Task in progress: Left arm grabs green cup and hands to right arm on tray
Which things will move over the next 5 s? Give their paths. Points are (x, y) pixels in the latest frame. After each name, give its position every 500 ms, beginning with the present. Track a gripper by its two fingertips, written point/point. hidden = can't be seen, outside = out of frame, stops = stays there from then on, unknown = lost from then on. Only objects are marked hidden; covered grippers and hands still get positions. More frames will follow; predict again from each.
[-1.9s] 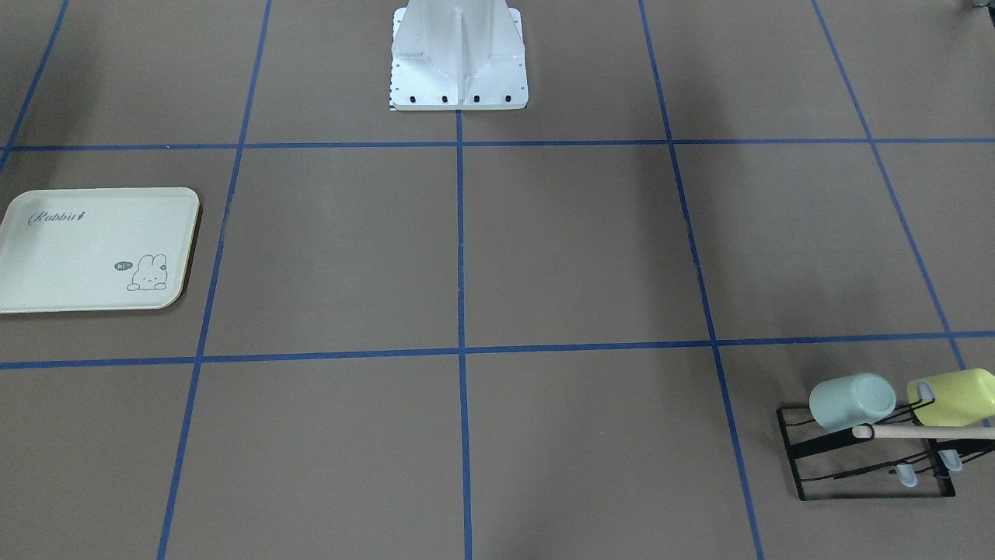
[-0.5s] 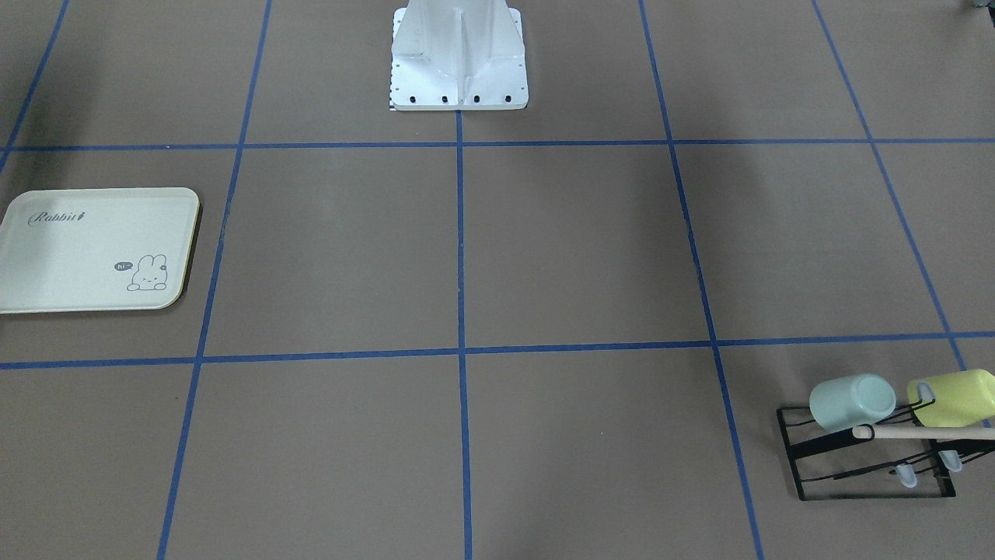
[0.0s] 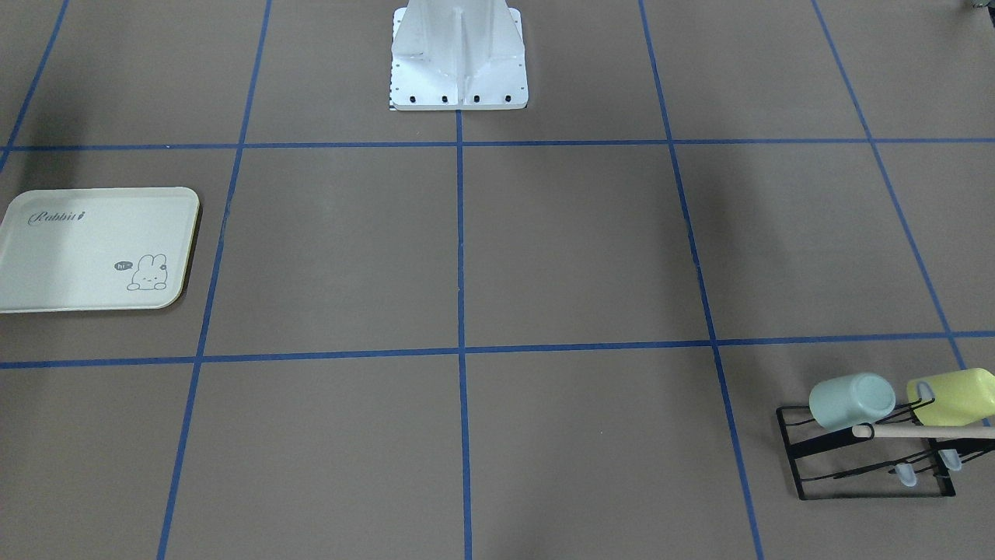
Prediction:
robot's left gripper: outside outside/(945, 310) (937, 358)/(866, 337) (901, 388)/(831, 370) (896, 398)/(826, 382) (881, 396)/(813, 380) (881, 395)/(815, 380) (887, 398)/(821, 384) (885, 401)/(822, 388) (876, 403)/(828, 393) (894, 405)/(843, 394)

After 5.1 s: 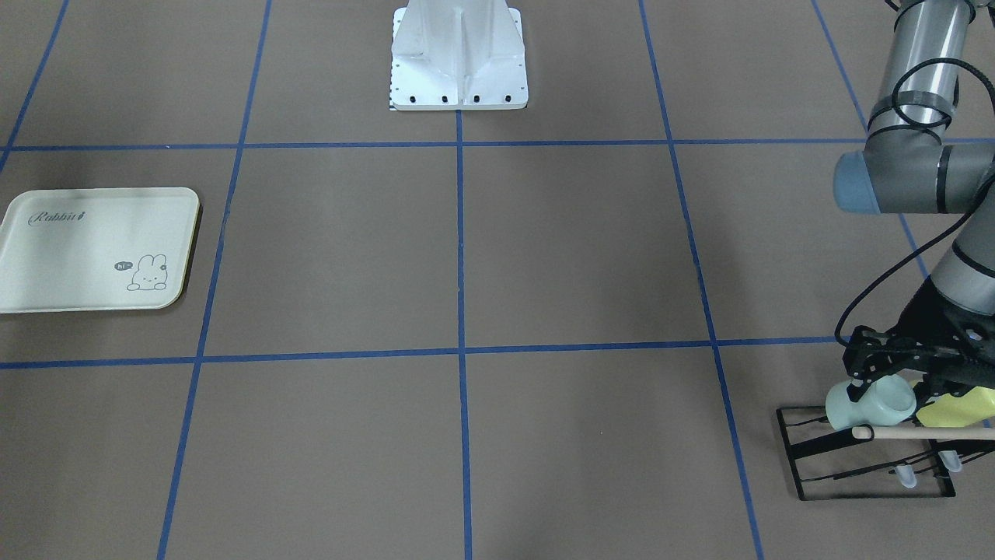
pale green cup: (871, 401) (922, 356) (895, 302) (823, 244) (745, 185) (645, 130) (593, 89) (542, 48) (500, 20) (465, 3) (454, 1)
robot's left gripper: (898, 404)/(847, 393) (952, 365)/(899, 352) (967, 301)/(915, 286) (891, 241)/(848, 224) (759, 191)/(725, 168) (662, 143)/(630, 114) (608, 95)/(576, 61) (554, 64)/(520, 26) (519, 33)/outside (496, 7)/outside (490, 1)/outside
robot's right gripper: outside outside outside outside (30, 172)/outside (97, 125)/(77, 184) (220, 56)/(226, 135) outside/(368, 57) outside/(413, 19) outside/(414, 6) outside

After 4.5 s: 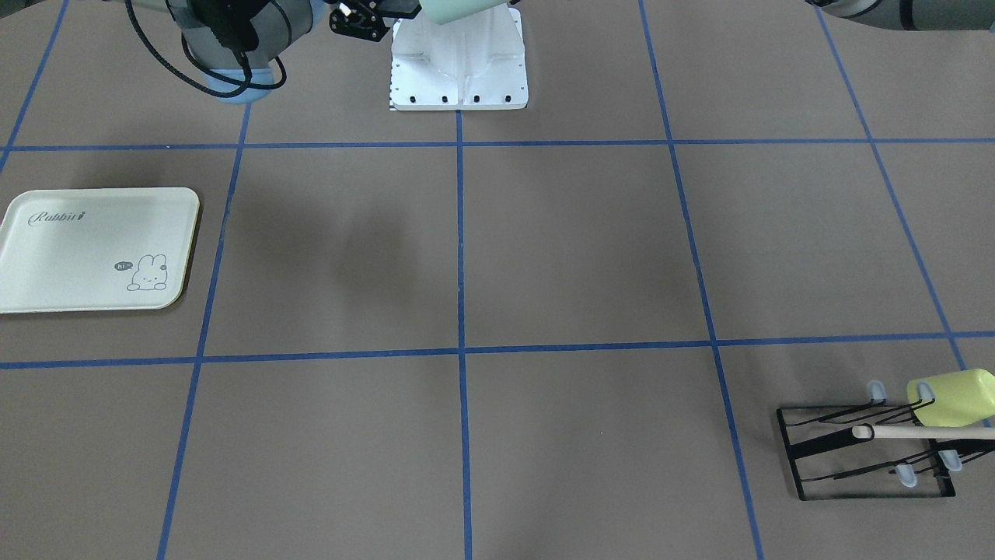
pale green cup: (463, 2) (453, 1) (443, 0) (433, 0) (426, 0) (418, 0) (411, 17) (342, 81) (246, 164) (171, 229) hidden
robot's left gripper: (495, 7)/outside (490, 1)/outside outside (464, 2)/outside (458, 1)/outside (481, 12)/outside (488, 20)/outside (520, 67)/(468, 5) (600, 144)/(546, 106) (747, 212)/(683, 188) (989, 229)/(908, 208)
robot's right gripper: outside/(414, 6) outside outside outside outside outside outside (391, 100)/(391, 103) (288, 207)/(286, 208) (178, 213)/(175, 213) (76, 177)/(72, 177)

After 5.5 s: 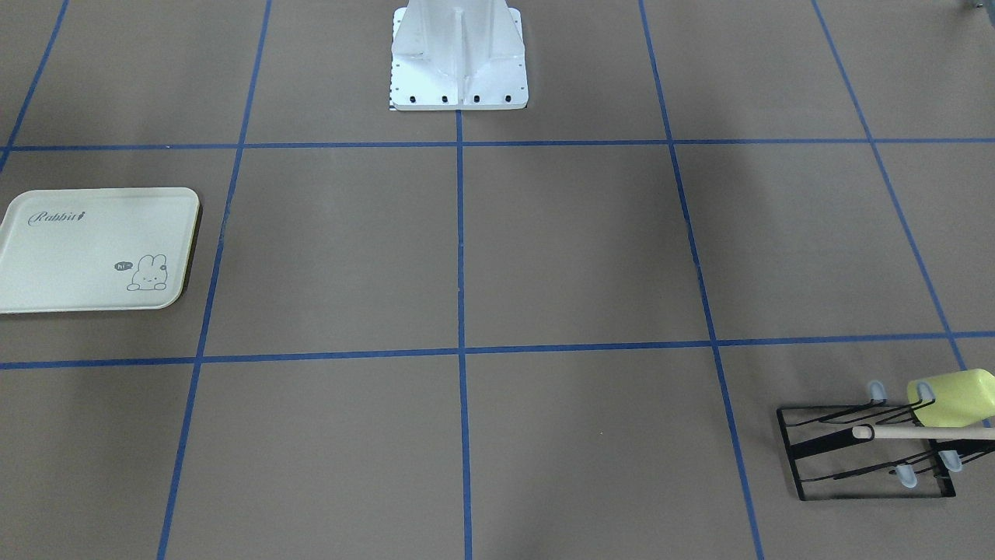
pale green cup: hidden hidden (0, 176) (17, 191) (43, 216) (62, 238) (71, 248) stops
robot's left gripper: outside outside outside/(993, 131) stops
robot's right gripper: outside outside outside (24, 180)/(21, 180) (73, 226)/(70, 226) (92, 247)/(89, 247) (109, 232)/(66, 235) (9, 200)/outside outside outside outside

